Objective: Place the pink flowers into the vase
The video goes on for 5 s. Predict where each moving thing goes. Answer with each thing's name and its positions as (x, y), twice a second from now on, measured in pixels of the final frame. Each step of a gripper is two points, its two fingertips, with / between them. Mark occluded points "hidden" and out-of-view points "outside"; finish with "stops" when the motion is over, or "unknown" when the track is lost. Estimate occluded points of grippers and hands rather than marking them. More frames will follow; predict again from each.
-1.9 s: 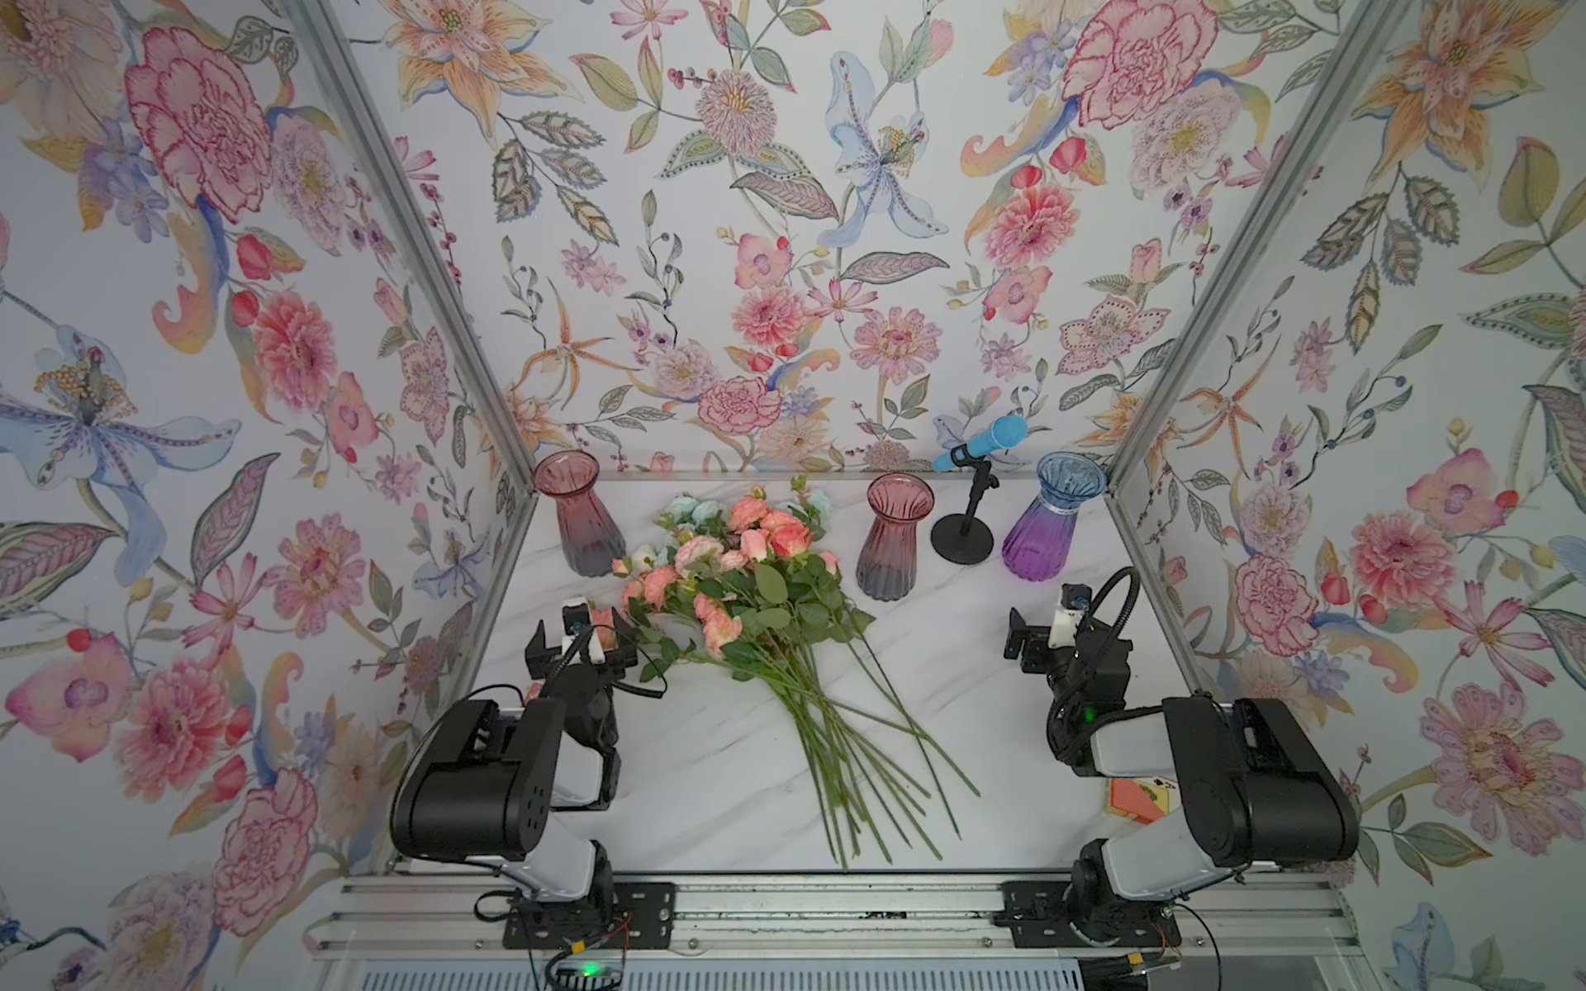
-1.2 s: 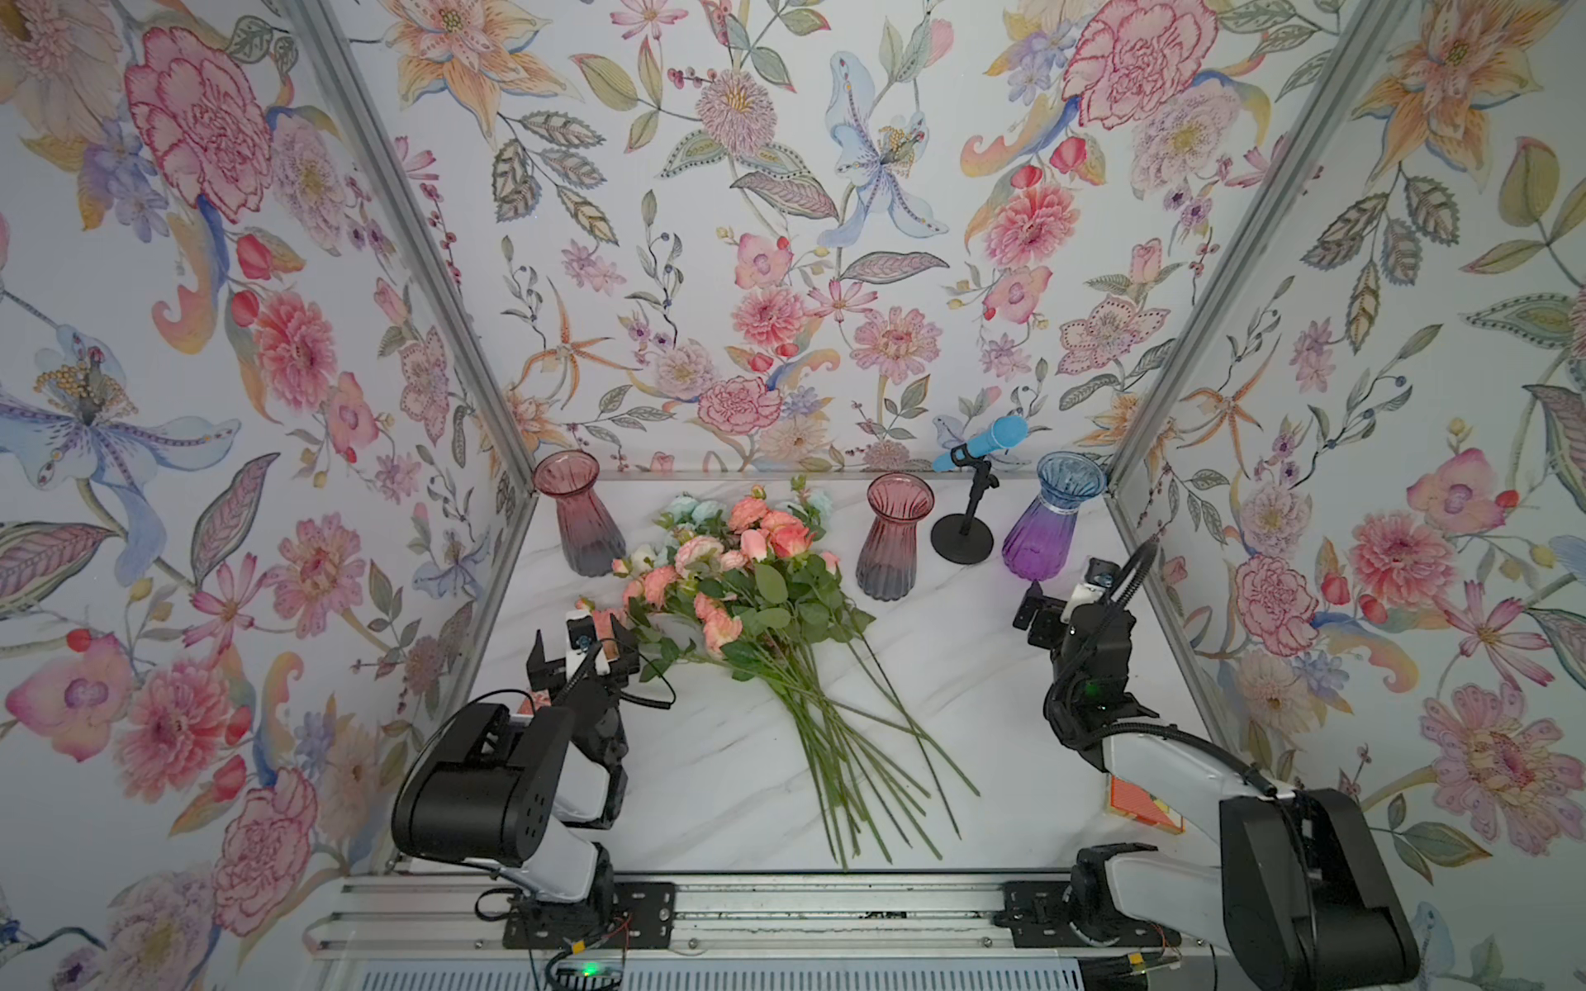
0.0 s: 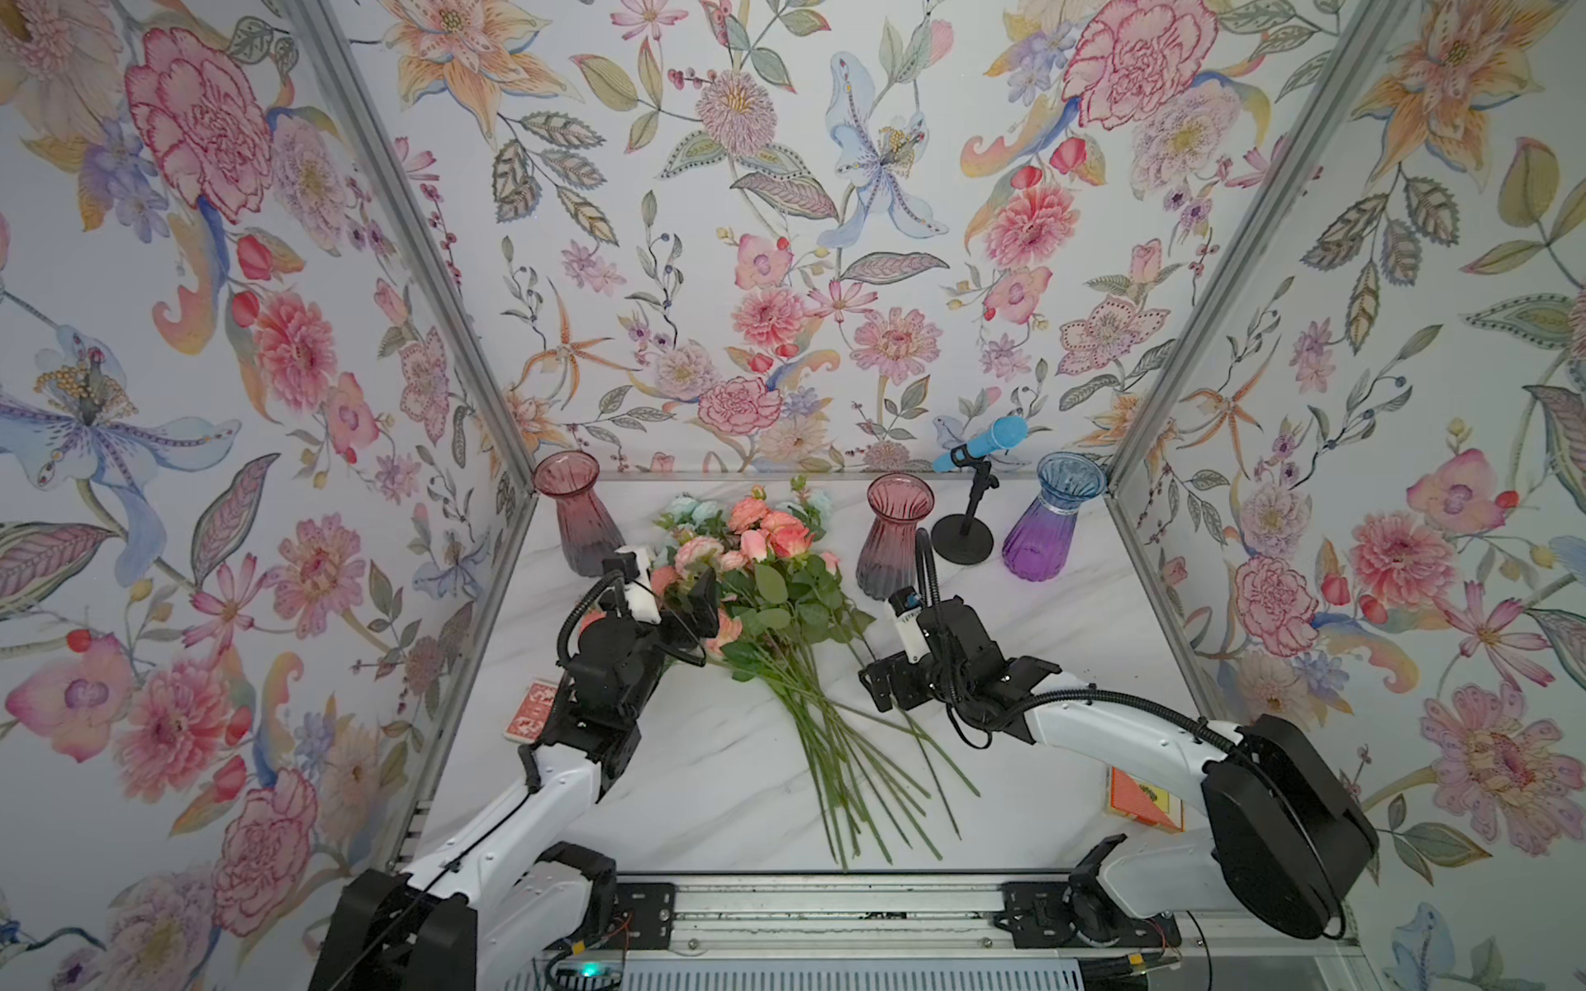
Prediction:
long-stemmed pink rose: (825, 602) (825, 602) (825, 602) (825, 602) (826, 602) (829, 600) (825, 602) (825, 602) (824, 599) (811, 567) (778, 548)
left gripper: (659, 587)/(714, 572) (679, 597)/(734, 585) (686, 602)/(741, 592) (689, 602)/(744, 592) (690, 602)/(745, 592) (699, 601)/(752, 591) (719, 597)/(769, 584) (724, 595)/(773, 581) (726, 595)/(776, 580) (732, 587)/(782, 574) (739, 567)/(783, 552)
right gripper: (860, 674)/(882, 709) (857, 676)/(880, 709) (850, 666)/(872, 701) (851, 658)/(869, 694) (848, 660)/(865, 694) (848, 647)/(866, 682) (842, 632)/(860, 667) (841, 646)/(860, 680) (842, 652)/(858, 682) (835, 634)/(845, 655) (815, 631)/(823, 651)

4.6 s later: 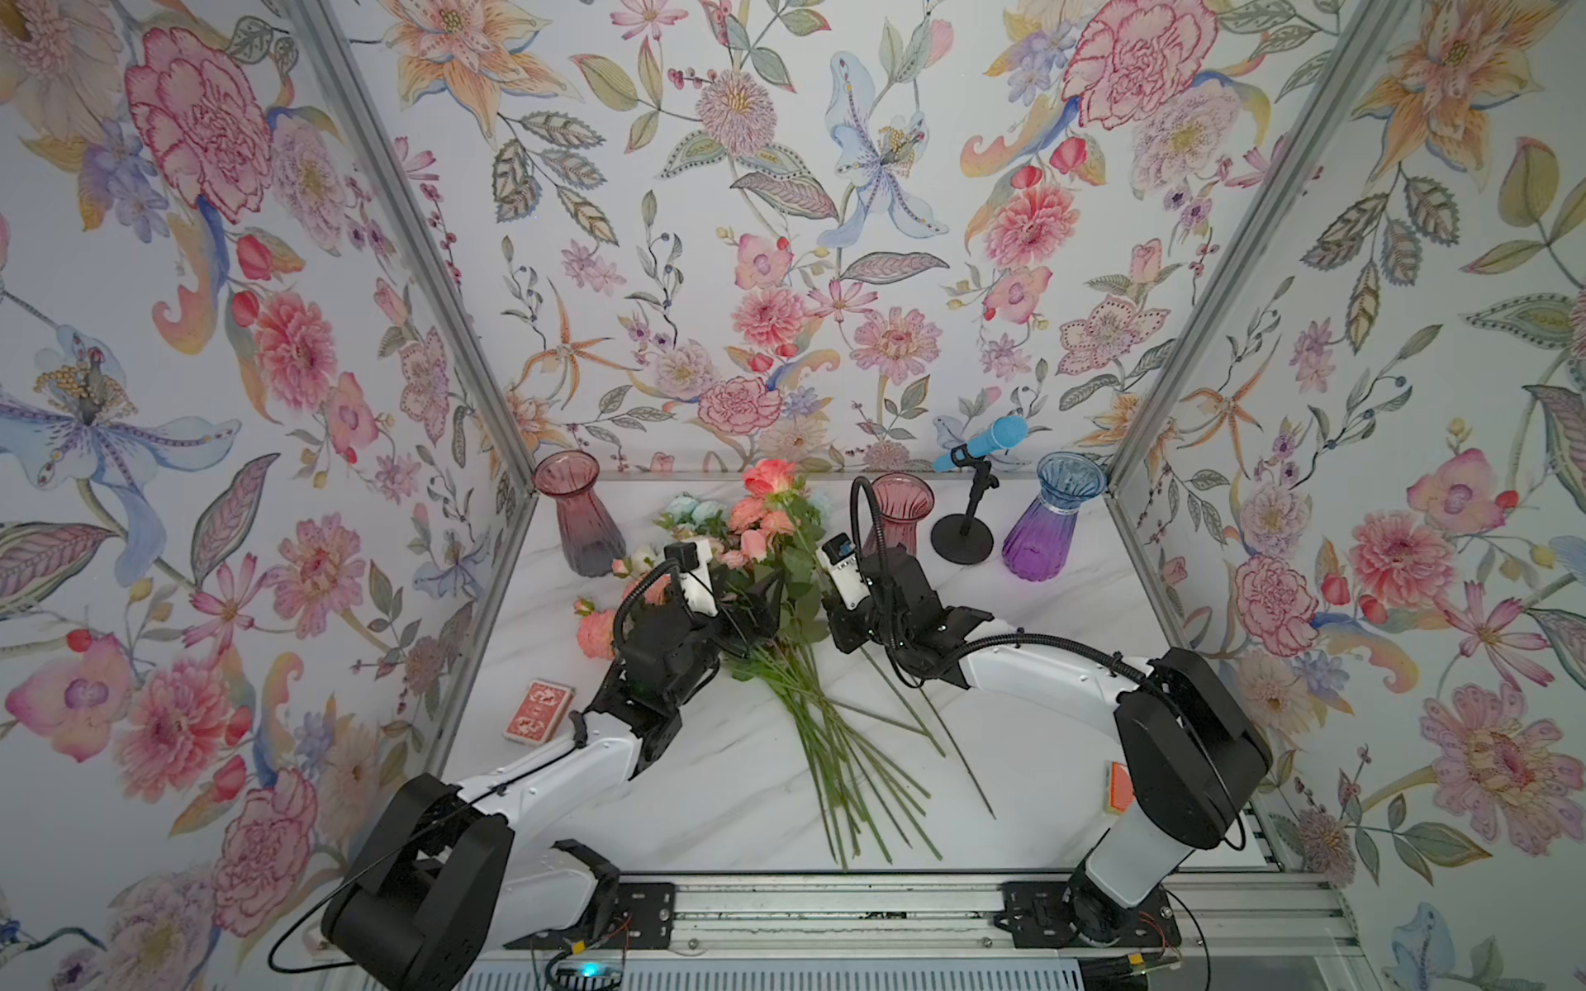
long-stemmed pink rose: (808, 560) (771, 545) (762, 537) (756, 529) (756, 525) (758, 520) (738, 513) (647, 456) (577, 386) (537, 362) (496, 337)
left gripper: (734, 585)/(783, 572) (741, 562)/(783, 548) (740, 557)/(779, 542) (740, 550)/(774, 537) (746, 540)/(766, 533) (753, 538)/(763, 533) (738, 528)/(748, 525) (652, 481)/(662, 478) (587, 416)/(597, 414) (544, 396)/(554, 393) (501, 377)/(511, 372)
right gripper: (833, 629)/(842, 649) (810, 632)/(818, 652) (803, 630)/(811, 650) (798, 629)/(805, 649) (796, 627)/(803, 647) (793, 624)/(800, 644) (781, 609)/(800, 644) (768, 585)/(796, 627) (771, 590)/(798, 634) stops

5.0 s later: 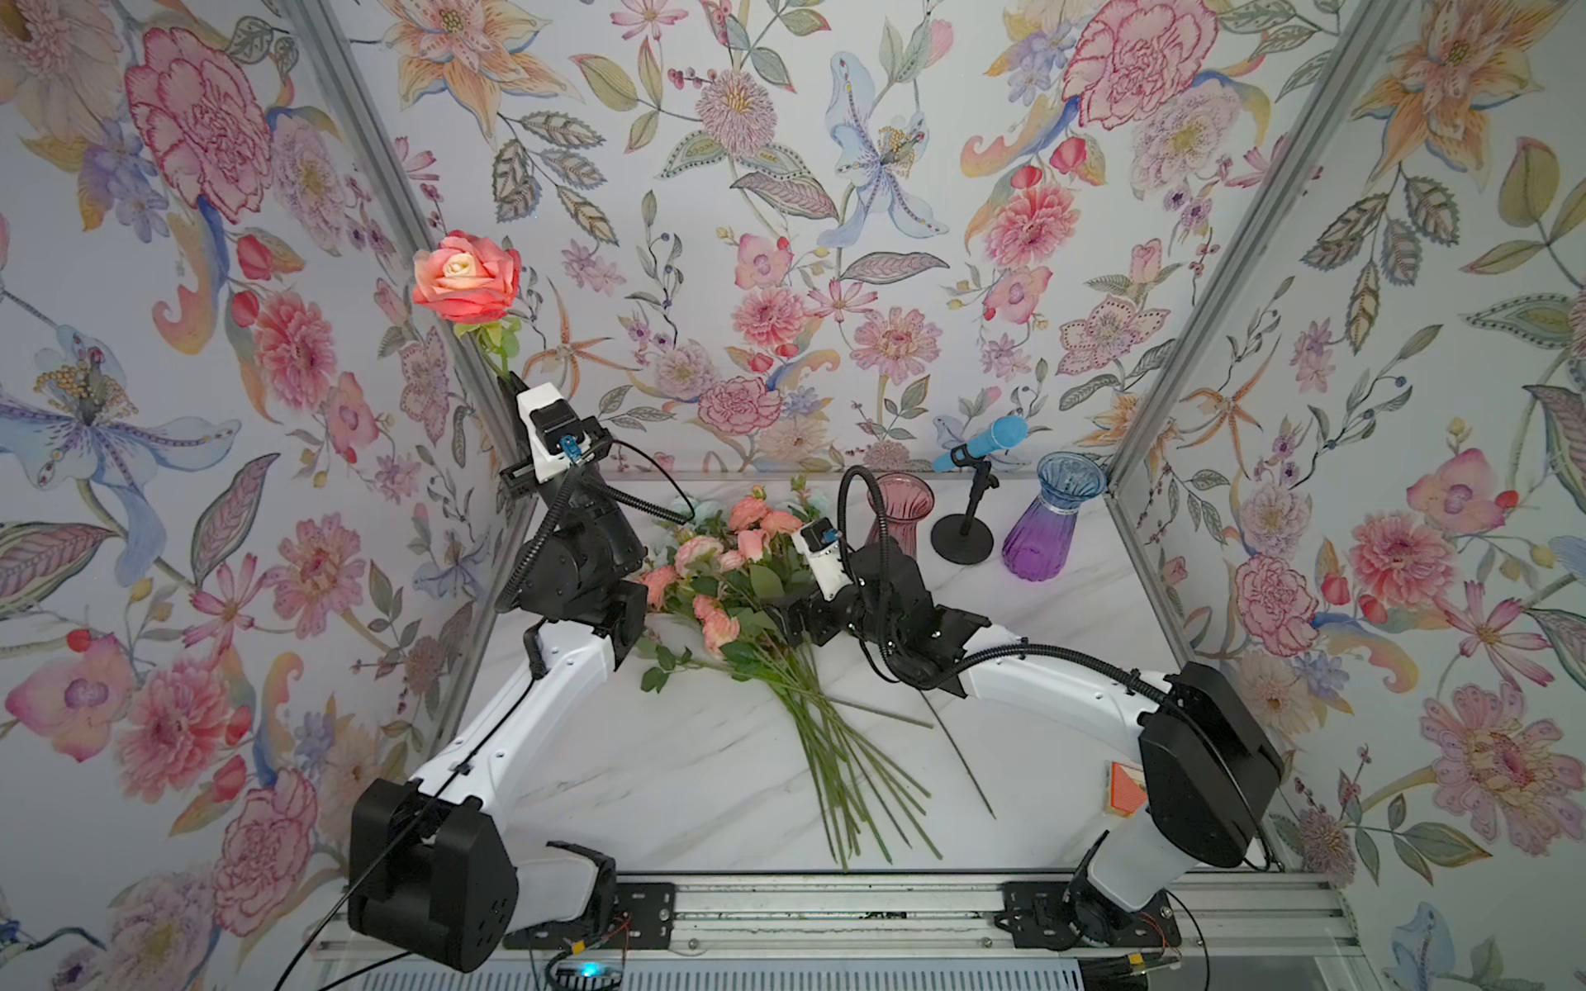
long-stemmed pink rose: (496, 337) (530, 328) (564, 318) (589, 317) (607, 321) (616, 320) (585, 295) (538, 191) (566, 224) (563, 278) (582, 304)
left gripper: (501, 377)/(511, 372) (528, 367)/(538, 363) (556, 358)/(566, 355) (576, 357)/(586, 355) (589, 363)/(599, 360) (596, 360)/(606, 358) (577, 330)/(587, 327) (530, 255)/(540, 250) (557, 290)/(567, 286) (560, 335)/(569, 331) (574, 351)/(584, 347)

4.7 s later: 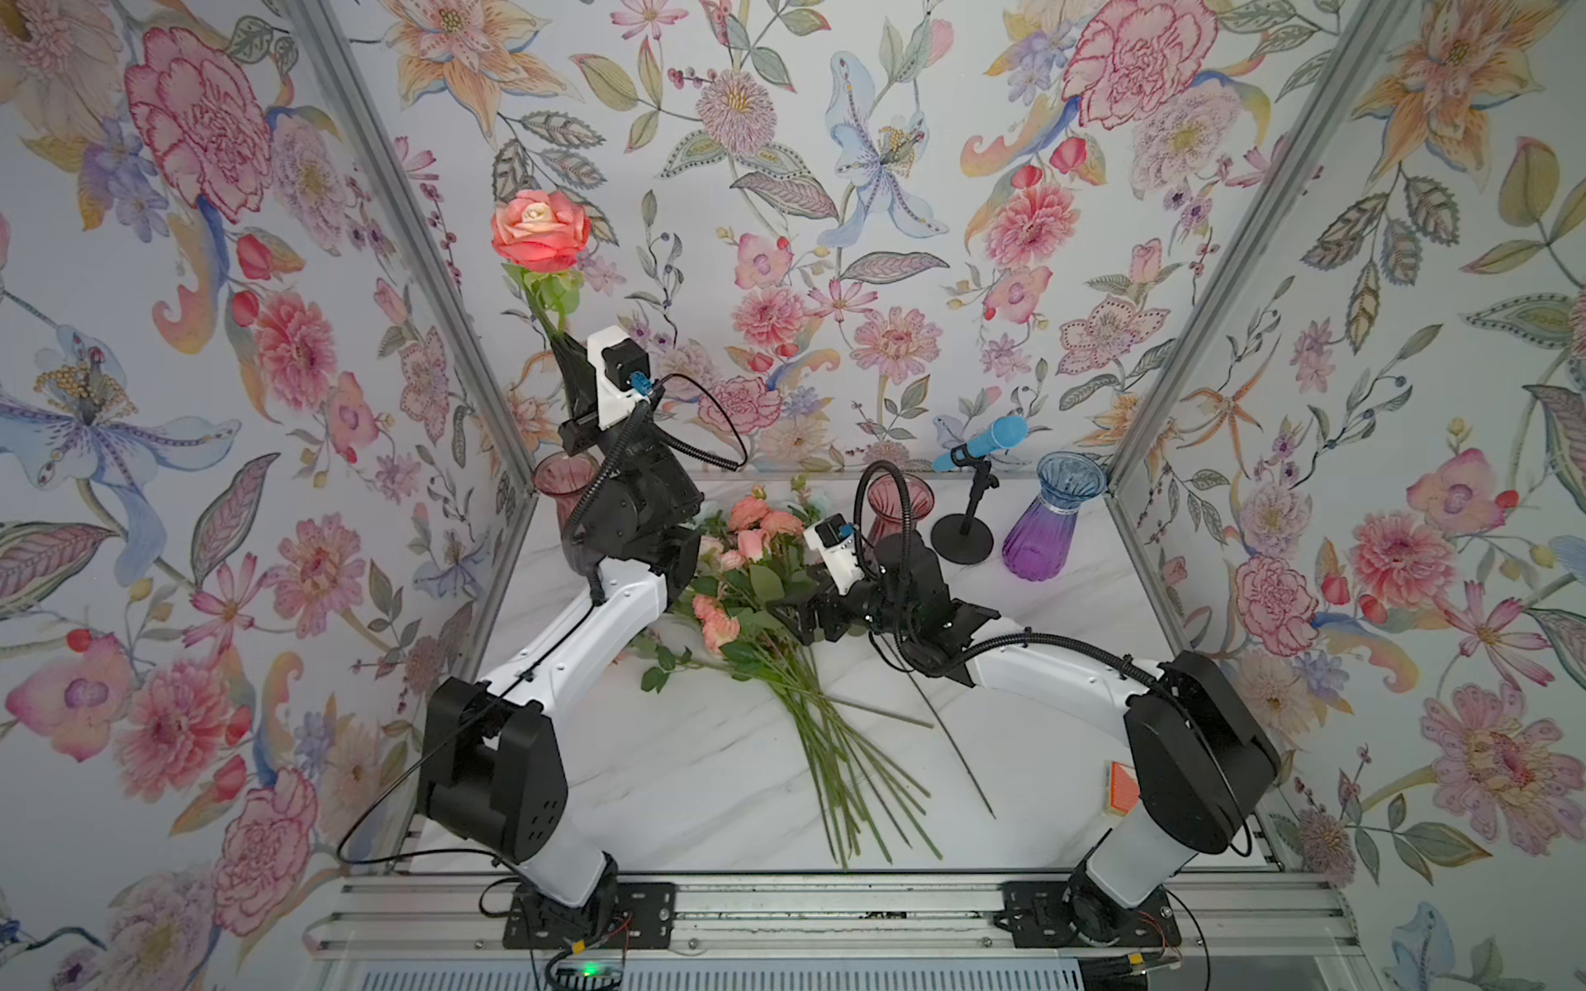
long-stemmed pink rose: (553, 285) (602, 317) (636, 338) (625, 338) (508, 339) (526, 337) (545, 334) (554, 334) (565, 338) (576, 343) (630, 331)
left gripper: (553, 339)/(563, 334) (588, 360)/(598, 356) (613, 373)/(622, 370) (604, 374)/(614, 372) (534, 382)/(544, 378) (552, 378)/(562, 373) (564, 374)/(576, 370) (559, 378)/(578, 373) (538, 394)/(574, 383) (516, 410)/(569, 393) (496, 417)/(566, 404)
right gripper: (776, 605)/(805, 644) (771, 609)/(801, 649) (767, 612)/(797, 652) (762, 607)/(792, 647) (753, 569)/(789, 610) (707, 522)/(750, 562) (662, 497)/(700, 540) (632, 485)/(661, 526) (620, 482)/(639, 514) (607, 479)/(618, 503) (620, 453)/(628, 466)

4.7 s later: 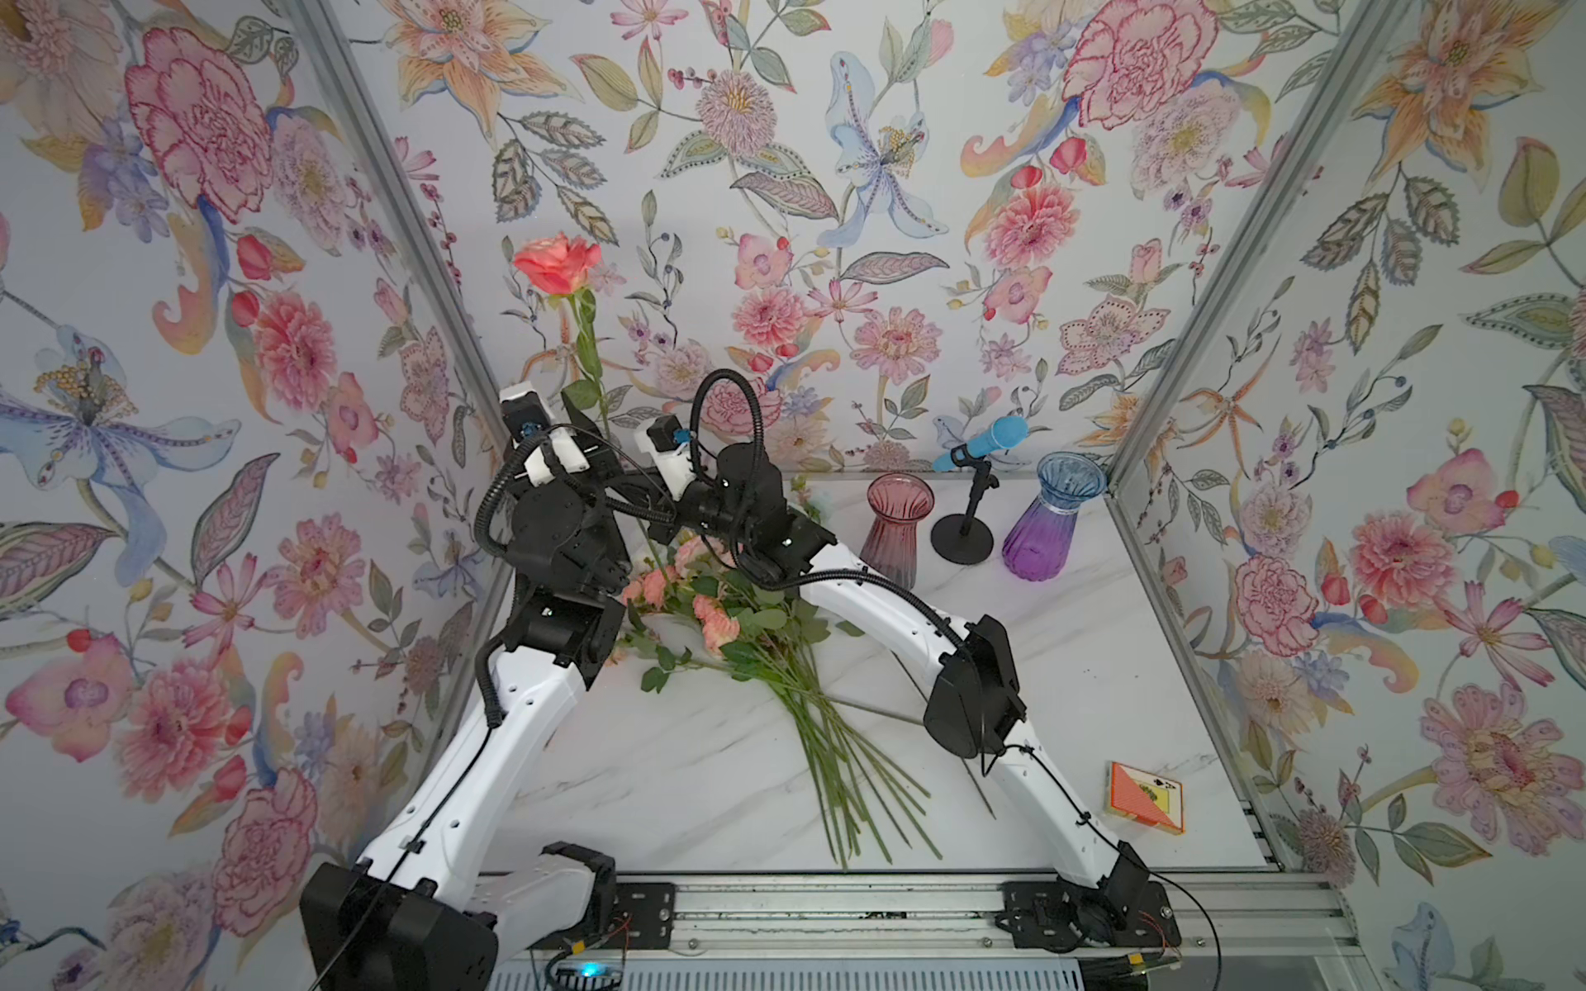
long-stemmed pink rose: (580, 344) (664, 322) (747, 299) (746, 294) (729, 255) (691, 265) (684, 265) (682, 258) (647, 253) (698, 281) (719, 292)
left gripper: (508, 416)/(567, 396) (488, 418)/(565, 409) (469, 420)/(563, 421) (495, 460)/(592, 453) (548, 503)/(624, 491) (570, 500)/(634, 488) (592, 495)/(647, 488) (624, 486)/(639, 483) (619, 488)/(632, 486) (634, 495)/(646, 494) (631, 497)/(655, 499)
right gripper: (602, 478)/(610, 498) (632, 436)/(641, 445) (662, 394)/(672, 393) (655, 400)/(663, 394) (637, 389)/(644, 379) (627, 419)/(632, 409) (622, 424)/(627, 414) (622, 424)/(627, 414) (627, 419)/(649, 399) (643, 371)/(693, 353) (658, 348)/(706, 333)

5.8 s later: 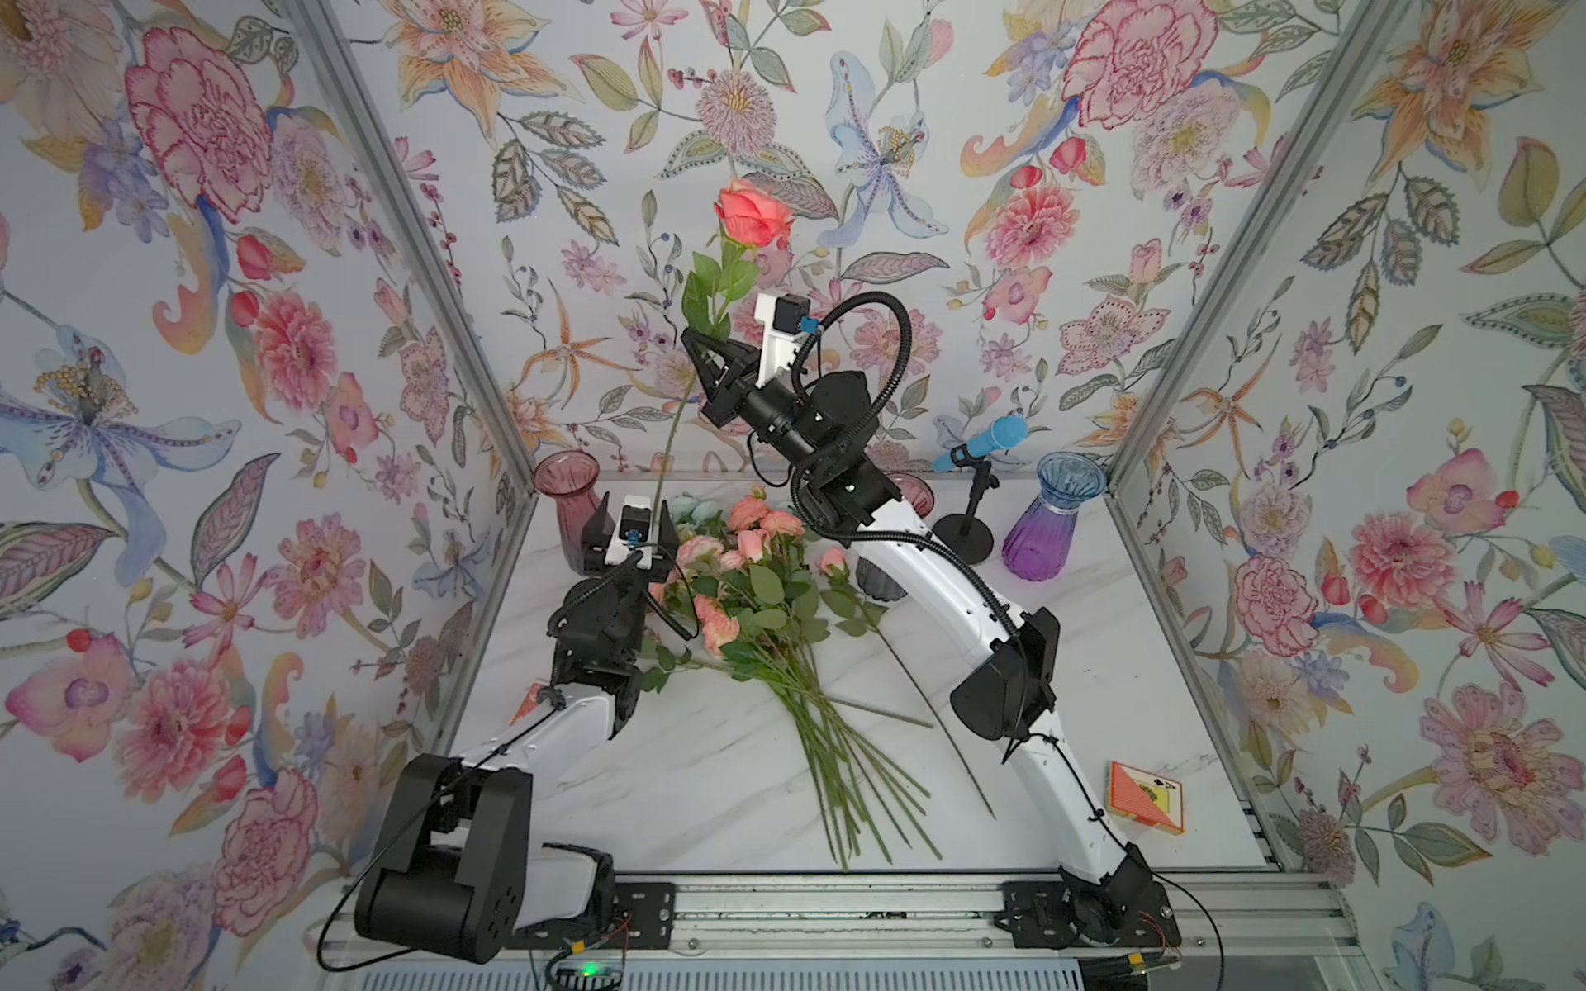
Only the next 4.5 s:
long-stemmed pink rose: (719, 292) (727, 336) (760, 340) (750, 343) (748, 349) (751, 356) (727, 371) (726, 337) (763, 290) (751, 295)
left gripper: (607, 493)/(664, 500) (541, 501)/(623, 498) (502, 509)/(589, 504) (494, 506)/(580, 501) (491, 505)/(578, 500) (489, 504)/(576, 500) (491, 505)/(580, 500) stops
right gripper: (682, 339)/(691, 330) (686, 356)/(693, 350) (706, 347)/(716, 344) (695, 356)/(705, 352) (695, 362)/(705, 358) (699, 365)/(709, 362) (680, 383)/(690, 379) (686, 370)/(696, 364) (724, 327)/(734, 320) (729, 349)/(741, 342)

